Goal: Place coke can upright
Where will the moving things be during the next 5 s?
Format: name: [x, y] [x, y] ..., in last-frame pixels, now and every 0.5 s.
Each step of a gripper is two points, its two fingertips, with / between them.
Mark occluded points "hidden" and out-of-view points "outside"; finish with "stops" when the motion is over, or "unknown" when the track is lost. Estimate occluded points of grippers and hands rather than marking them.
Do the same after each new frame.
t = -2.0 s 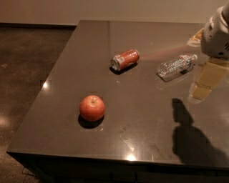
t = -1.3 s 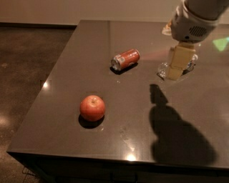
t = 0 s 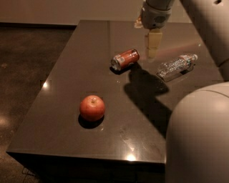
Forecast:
red coke can: [125, 60] [125, 60] [125, 60] [125, 60] [125, 60] [125, 60] [125, 60] [124, 59] [122, 58] [121, 55] [120, 49]
robot gripper: [150, 60]/[136, 26] [149, 63]/[131, 31] [148, 64]/[125, 35] [146, 64]/[120, 37] [143, 64]/[117, 37] [141, 64]/[114, 39] [138, 64]/[113, 42] [135, 63]/[114, 45] [131, 61]/[121, 50] [132, 57]/[120, 46] [131, 49]/[117, 40]

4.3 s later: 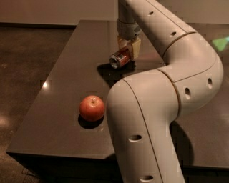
red coke can: [122, 56] [120, 51] [119, 48] [118, 46] [116, 44] [115, 42] [117, 39] [122, 37] [122, 36] [123, 38] [123, 41]
robot gripper: [132, 59]/[121, 48] [131, 52]/[118, 42] [130, 47]/[114, 39] [129, 45]/[111, 37] [128, 41]/[109, 34] [127, 38]/[107, 31] [129, 35]/[108, 27] [132, 31]/[113, 26] [130, 27]/[113, 24] [130, 27]/[115, 28] [130, 30]/[115, 33]

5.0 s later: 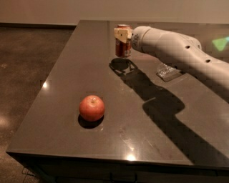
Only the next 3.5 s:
red coke can: [123, 41] [124, 45] [125, 48] [124, 52] [123, 55] [122, 56] [120, 56] [120, 57]
robot gripper: [130, 30]/[115, 33] [130, 34]/[116, 37] [130, 38]/[116, 41] [130, 42]/[116, 46] [129, 44]/[115, 49] [128, 45]/[114, 50] [127, 46]/[111, 51] [131, 46]/[106, 54]

